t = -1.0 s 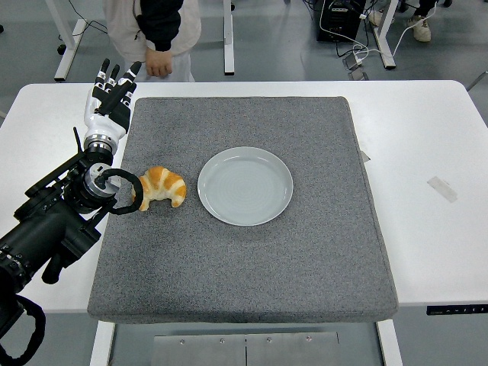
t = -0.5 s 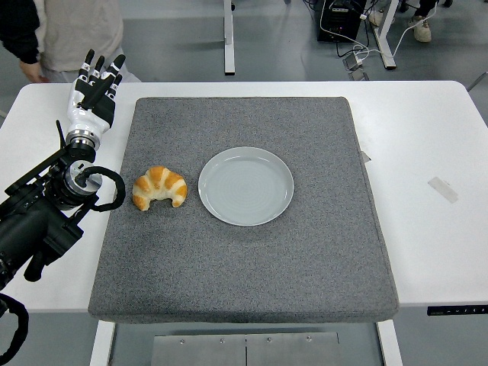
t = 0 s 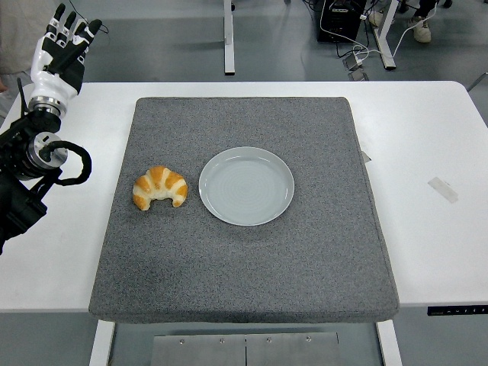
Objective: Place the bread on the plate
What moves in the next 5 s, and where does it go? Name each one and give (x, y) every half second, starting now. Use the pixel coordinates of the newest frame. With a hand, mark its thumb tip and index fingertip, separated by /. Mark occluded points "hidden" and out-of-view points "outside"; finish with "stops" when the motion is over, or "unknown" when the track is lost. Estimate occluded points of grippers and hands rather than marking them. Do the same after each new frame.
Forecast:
black and white robot hand: (88, 41)/(99, 21) (121, 2)/(103, 1) (124, 103)/(136, 53) (126, 160)/(156, 95) (153, 166)/(190, 103) (152, 178)/(192, 121) (149, 192)/(191, 140) (150, 201)/(192, 153) (151, 203)/(188, 166) (157, 197)/(183, 178) (162, 188)/(181, 177)

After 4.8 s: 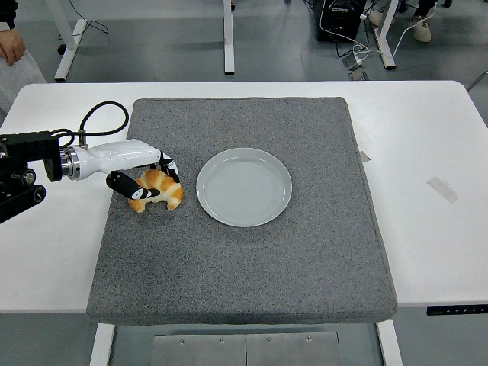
croissant bread: (156, 189) (160, 179) (184, 143) (196, 97) (236, 102) (252, 129) (249, 161) (245, 177) (246, 179) (251, 174) (251, 176)
black and white robot hand: (159, 193)/(179, 182) (165, 182)/(182, 172) (189, 146)/(207, 135) (200, 101)/(221, 89) (241, 106)/(263, 97) (258, 133)/(278, 127) (255, 165)/(274, 160) (250, 181)/(269, 177) (248, 186)/(276, 172) (248, 184)/(292, 150) (261, 148)/(298, 87)

